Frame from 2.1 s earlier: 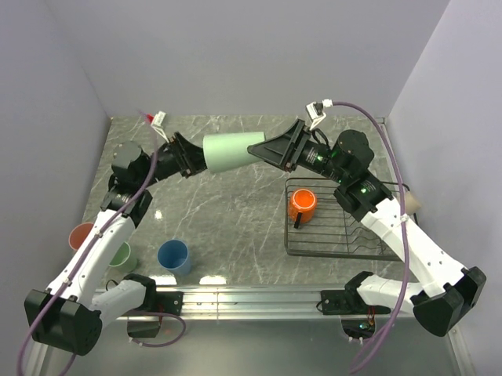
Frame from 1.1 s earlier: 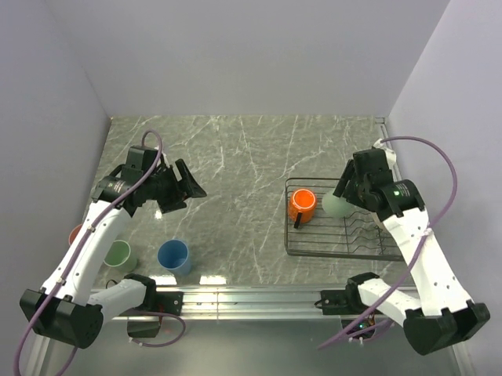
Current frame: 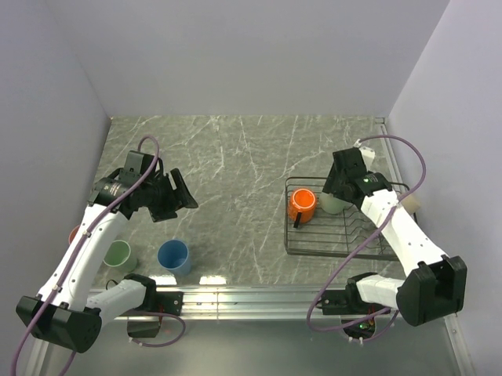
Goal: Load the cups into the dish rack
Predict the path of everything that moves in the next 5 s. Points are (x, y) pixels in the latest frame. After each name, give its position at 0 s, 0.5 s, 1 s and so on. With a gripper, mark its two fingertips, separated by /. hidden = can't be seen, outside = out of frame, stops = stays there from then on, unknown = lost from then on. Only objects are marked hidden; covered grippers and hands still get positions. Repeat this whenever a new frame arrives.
blue cup: (175, 257) (175, 257) (175, 257) (175, 257) (175, 257) (175, 257) (175, 257) (175, 257) (175, 257) (189, 241) (238, 189)
robot's left gripper: (177, 215)/(197, 205) (176, 216)/(196, 206) (176, 216)/(196, 207) (176, 216)/(196, 207) (176, 216)/(195, 207) (172, 220)/(192, 211) (172, 255)/(189, 247) (176, 256)/(194, 249) (187, 258)/(193, 256) (195, 237)/(195, 237) (244, 182)/(244, 182)
robot's right gripper: (331, 189)/(351, 196) (327, 191)/(346, 198) (325, 192)/(344, 199) (324, 193)/(343, 200) (321, 189)/(344, 197) (325, 178)/(352, 188) (336, 175)/(365, 187) (339, 186)/(367, 198) (339, 191)/(368, 203) (337, 188)/(366, 200) (296, 180)/(312, 189)

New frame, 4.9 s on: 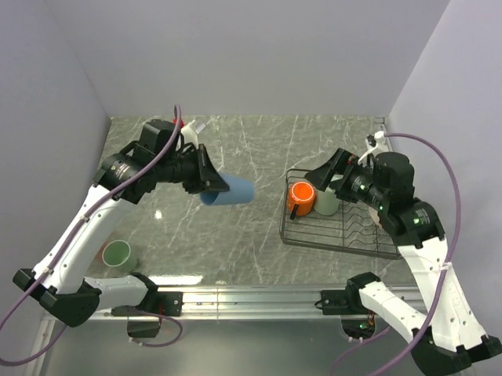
blue cup: (227, 190) (266, 186) (270, 184) (270, 184) (277, 196) (305, 207) (315, 222) (307, 225) (298, 224) stops
robot's left gripper: (228, 187)/(228, 187) (252, 181)/(252, 181) (254, 179)/(254, 179) (253, 177)/(253, 177) (240, 195)/(249, 185) (216, 215)/(233, 206) (212, 214)/(228, 207) (208, 217)/(225, 210) (204, 218)/(221, 211) (196, 219)/(214, 213) (156, 224)/(180, 214)
robot's right gripper: (306, 175)/(328, 184) (290, 181)/(300, 191) (290, 178)/(293, 188) (288, 174)/(289, 182) (290, 183)/(297, 191) (317, 193)/(334, 200) (322, 214)/(341, 220) (309, 217)/(329, 221) (295, 217)/(316, 219) (288, 219)/(312, 219) (296, 204)/(327, 208)

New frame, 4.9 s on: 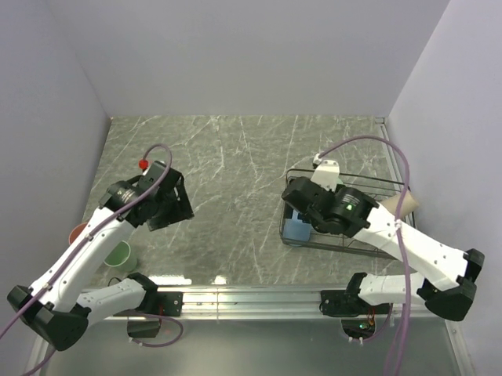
salmon pink cup: (87, 239) (87, 239) (87, 239) (89, 238) (90, 238) (105, 224) (177, 168) (242, 143) (258, 152) (274, 161) (306, 173)
robot's left gripper: (168, 223)/(190, 215) (130, 226)/(152, 212) (108, 228)/(129, 212) (89, 224)/(108, 206) (94, 229)/(110, 212) (105, 222)/(105, 222) (178, 156)/(178, 156) (229, 132)/(229, 132) (246, 141)/(246, 141) (254, 149)/(254, 149) (217, 178)/(236, 164)
robot's right gripper: (293, 206)/(323, 210) (301, 205)/(333, 208) (292, 209)/(323, 207) (289, 212)/(320, 209) (283, 213)/(314, 210) (283, 212)/(314, 208) (290, 182)/(316, 188) (268, 177)/(282, 186) (266, 153)/(271, 164) (271, 156)/(275, 164) (310, 159)/(322, 167)

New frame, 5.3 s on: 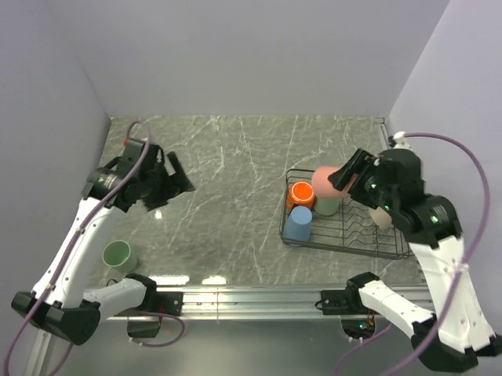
tall light green cup: (329, 196) (329, 196) (329, 196) (329, 196) (329, 196) (329, 196) (329, 196) (329, 196) (311, 192) (283, 186) (282, 186)
blue cup: (298, 224) (298, 224) (298, 224) (298, 224) (298, 224) (298, 224) (298, 224) (298, 224) (281, 222) (253, 221) (252, 222)
salmon pink cup: (332, 182) (337, 224) (332, 226) (327, 224) (326, 225) (326, 224) (326, 222) (326, 222) (309, 218) (280, 213) (278, 215)
black wire dish rack: (347, 212) (347, 212) (347, 212) (347, 212) (347, 212) (347, 212) (347, 212) (347, 212) (330, 207) (299, 201) (297, 201)
orange mug with black handle: (300, 199) (300, 199) (300, 199) (300, 199) (300, 199) (300, 199) (300, 199) (300, 199) (283, 196) (256, 196) (256, 198)
beige cup: (394, 209) hidden (394, 209) (394, 209) (394, 209) (394, 209) (394, 209) (394, 209) (373, 200) (339, 188) (336, 190)
robot's left gripper: (168, 201)/(193, 187) (136, 229)/(162, 213) (133, 231)/(159, 214) (136, 234)/(161, 218) (137, 233)/(162, 217) (141, 230)/(165, 215) (142, 230)/(166, 215) (145, 232)/(168, 217) (145, 233)/(168, 218) (146, 233)/(170, 219) (139, 234)/(164, 219)
robot's right gripper: (331, 177)/(352, 188) (333, 214)/(356, 223) (325, 221)/(347, 230) (320, 215)/(342, 224) (318, 211)/(344, 223) (309, 171)/(336, 183) (276, 172)/(302, 178) (271, 178)/(286, 180) (267, 180)/(267, 180) (228, 181)/(237, 182) (233, 150)/(258, 154)

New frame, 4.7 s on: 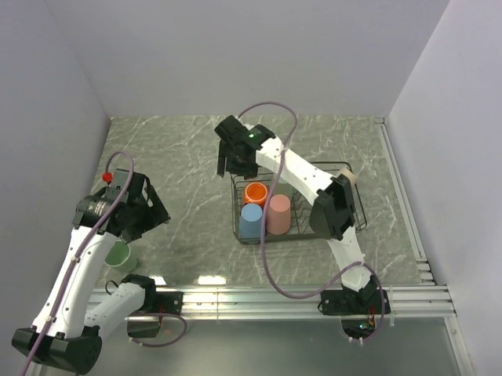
short light green cup: (120, 256) (120, 256) (120, 256) (120, 256) (120, 256) (124, 255) (131, 229) (161, 178) (208, 150) (231, 154) (235, 157)
robot's left gripper: (141, 235)/(166, 220) (133, 235)/(158, 219) (126, 245)/(147, 225) (119, 238)/(140, 216) (123, 253)/(144, 232) (130, 250)/(144, 236) (139, 227)/(139, 227) (158, 164)/(158, 164) (203, 141)/(203, 141) (218, 147)/(218, 147) (221, 150)/(221, 150)
robot's right gripper: (224, 175)/(245, 177) (251, 152)/(277, 156) (265, 187)/(290, 188) (263, 193)/(287, 192) (266, 203)/(288, 201) (273, 199)/(294, 199) (275, 199)/(296, 199) (280, 170)/(297, 177) (263, 157)/(268, 170) (251, 152)/(252, 166) (247, 151)/(248, 162)

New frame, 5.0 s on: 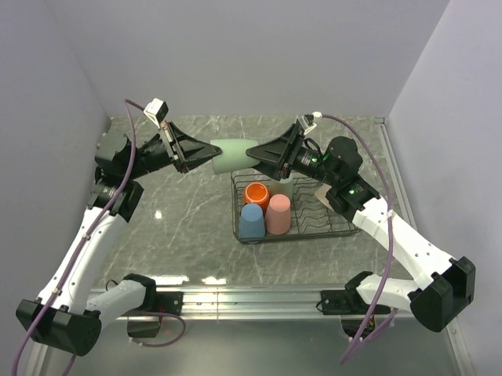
short light green cup: (235, 156) (239, 168) (221, 181) (174, 193) (106, 194) (89, 193) hidden (85, 196) (85, 196) hidden hidden
robot's left gripper: (221, 150)/(221, 150) (222, 168)/(222, 166) (222, 191)/(225, 187) (220, 192)/(225, 187) (152, 202)/(175, 187) (120, 174)/(145, 161) (77, 193)/(98, 178) (69, 205)/(87, 187) (70, 202)/(87, 184) (70, 197)/(81, 184) (75, 195)/(87, 181)
robot's right gripper: (247, 151)/(248, 161) (251, 158)/(254, 168) (282, 169)/(282, 169) (299, 184)/(300, 185) (293, 192)/(302, 198) (285, 202)/(295, 206) (274, 203)/(285, 209) (264, 195)/(277, 202) (263, 195)/(276, 201) (264, 198)/(277, 204) (267, 199)/(280, 205)

